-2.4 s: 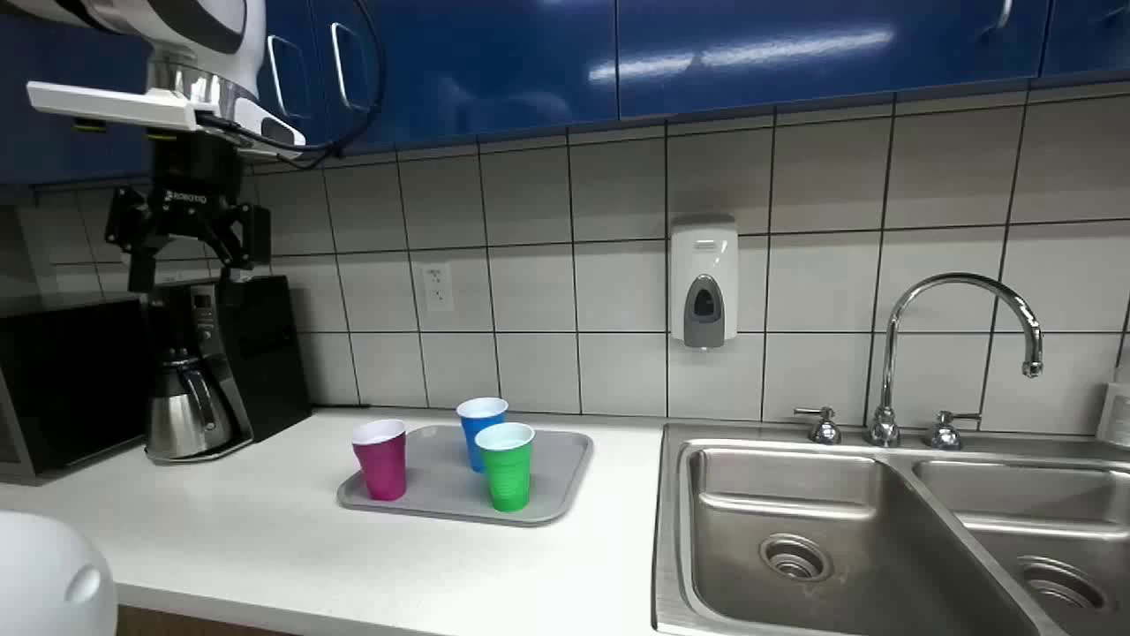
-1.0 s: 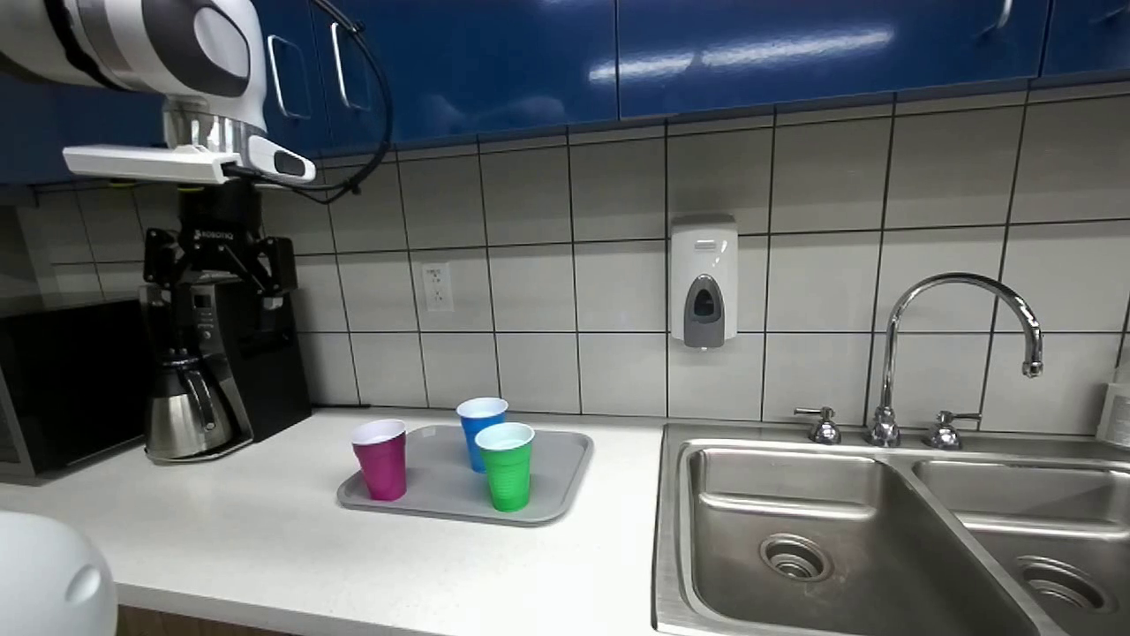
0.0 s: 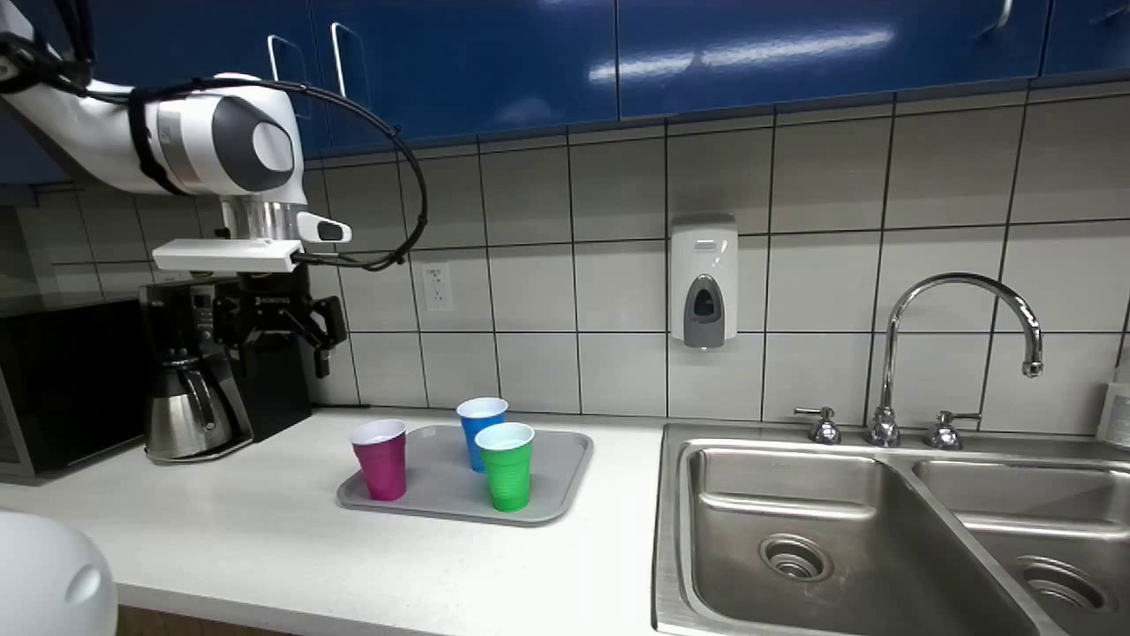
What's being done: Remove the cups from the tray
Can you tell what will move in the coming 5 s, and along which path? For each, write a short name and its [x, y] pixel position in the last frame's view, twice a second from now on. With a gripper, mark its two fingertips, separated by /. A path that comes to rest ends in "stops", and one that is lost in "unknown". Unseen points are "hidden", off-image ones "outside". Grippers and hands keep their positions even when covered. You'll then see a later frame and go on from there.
magenta plastic cup: [381, 459] [381, 459] [381, 459] [381, 459] [381, 459] [381, 459] [381, 459] [381, 459] [378, 459] [377, 450] [364, 434]
gripper: [324, 375]/[255, 376] [342, 395]/[277, 398] [357, 406]/[296, 411] [367, 421]/[309, 426] [370, 429]/[315, 433] [369, 437]/[315, 443] [371, 445]/[318, 450] [361, 452]/[337, 454] [358, 448]/[355, 449] [358, 440]/[356, 440] [346, 419]/[343, 419]

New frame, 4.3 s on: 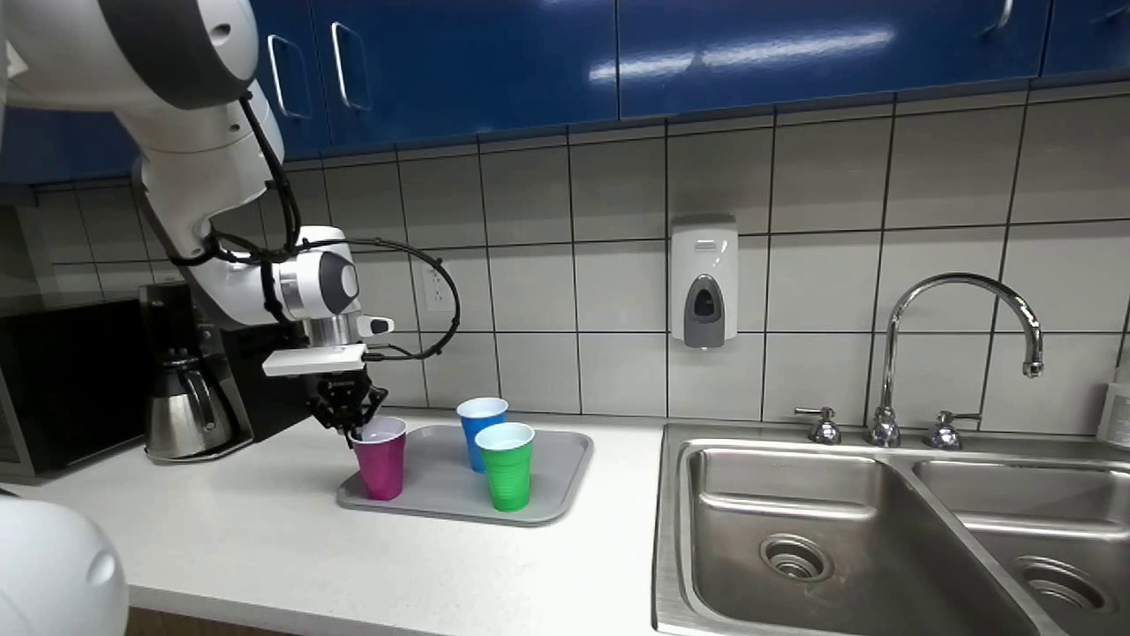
magenta plastic cup: [380, 458] [373, 436] [342, 432] [309, 429] [293, 440] [282, 451] [274, 457] [271, 471] stops
gripper: [358, 446]/[356, 446] [353, 424]/[350, 424] [325, 416]/[322, 417] [288, 419]/[285, 419] [268, 428]/[265, 429] [258, 440]/[255, 440] [248, 445]/[245, 445] [254, 449]/[239, 452] [271, 442]/[221, 451] [278, 439]/[217, 449] [283, 427]/[222, 437]

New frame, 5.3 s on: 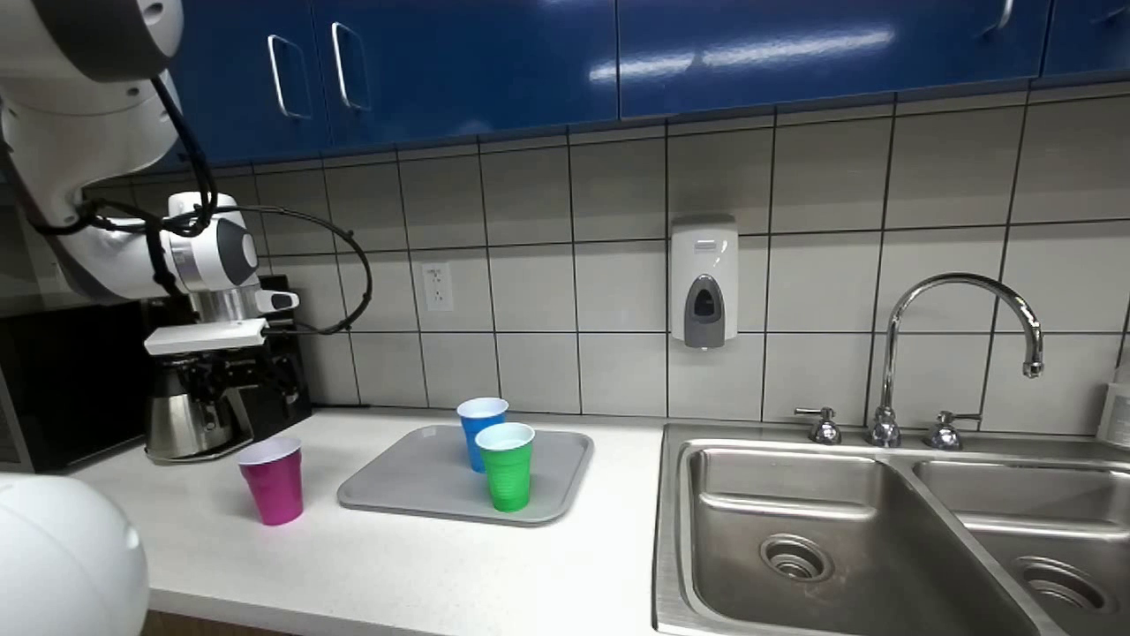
gripper: [290, 415]/[230, 424] [300, 408]/[242, 416] [340, 401]/[286, 407] [374, 400]/[321, 406] [396, 399]/[344, 404] [399, 399]/[347, 404] [399, 401]/[348, 406] [414, 400]/[367, 404] [442, 403]/[397, 408] [466, 406]/[423, 410] [481, 409]/[441, 414]

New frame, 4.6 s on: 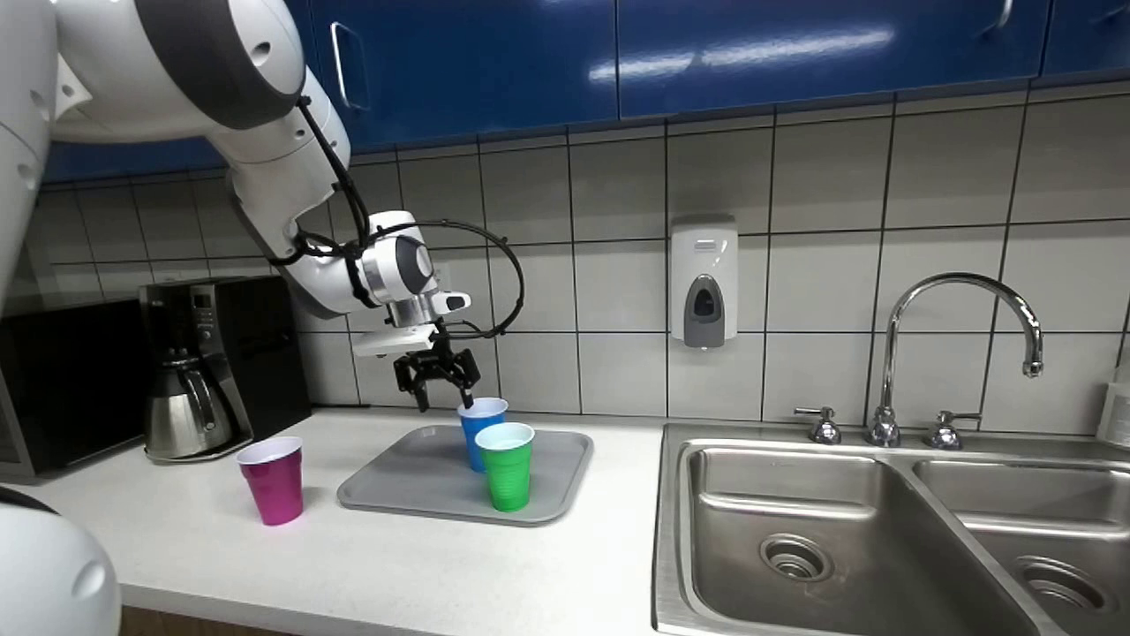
blue plastic cup: [484, 433] [484, 433] [484, 433] [484, 433] [493, 429] [488, 421] [468, 405] [445, 399] [427, 399] [417, 412] [407, 423]
gripper: [469, 406]/[427, 411] [484, 411]/[443, 415] [491, 416]/[454, 420] [484, 422]/[470, 423] [477, 422]/[477, 422] [474, 414]/[473, 414] [455, 398]/[454, 398] [433, 392]/[432, 392] [415, 391]/[414, 391] [403, 403]/[402, 403] [395, 414]/[394, 414]

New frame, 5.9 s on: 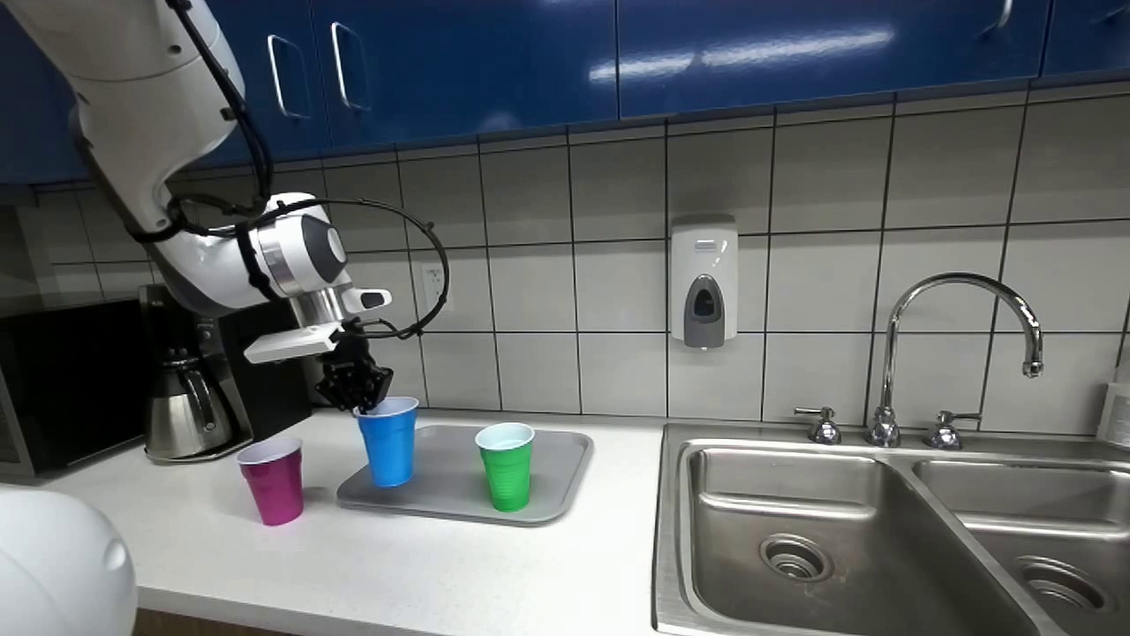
blue plastic cup: [388, 440] [383, 455] [380, 468] [380, 486] [378, 500] stops
gripper: [374, 429]/[373, 429] [369, 443]/[368, 443] [366, 457]/[365, 457] [366, 473]/[365, 473] [367, 486]/[364, 486] [380, 481]/[350, 485] [388, 463]/[340, 469] [391, 442]/[344, 447] [402, 424]/[356, 429] [422, 415]/[378, 418] [446, 415]/[404, 418]

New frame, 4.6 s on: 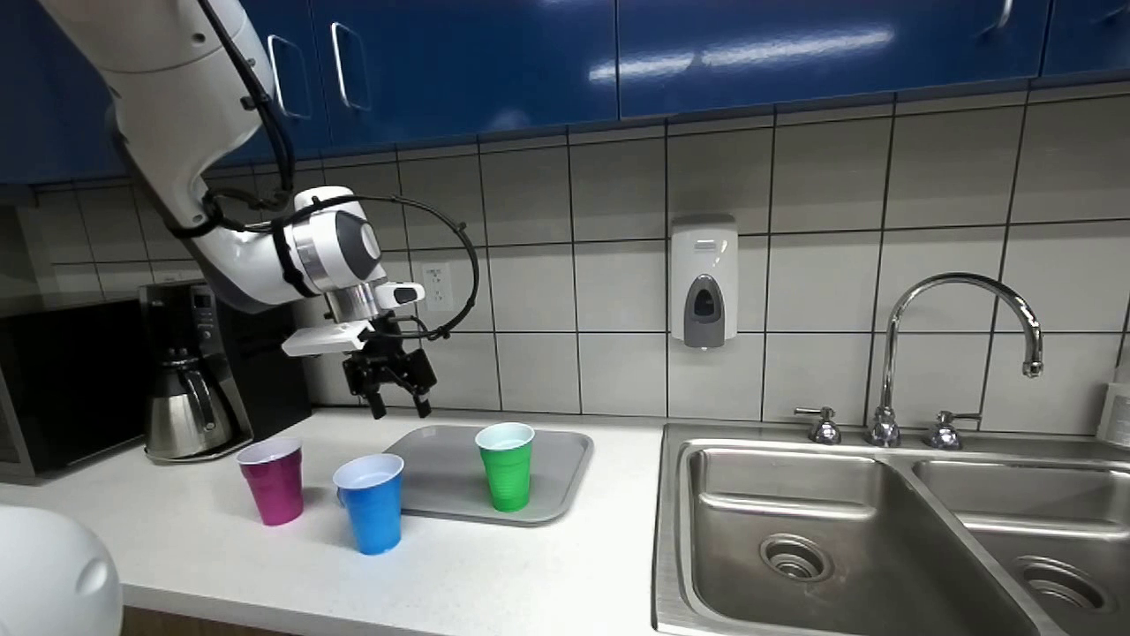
green plastic cup: [507, 466] [507, 466] [507, 466] [507, 466] [507, 466] [507, 466] [512, 463] [512, 459] [511, 454] [501, 446] [486, 437]
gripper: [426, 414]/[383, 417] [451, 417]/[410, 419] [475, 421]/[435, 422] [493, 423]/[455, 425] [502, 430]/[464, 432] [508, 439]/[470, 441] [504, 446]/[486, 447] [498, 444]/[496, 444] [498, 440]/[496, 440] [492, 428]/[491, 428] [474, 420]/[472, 420]

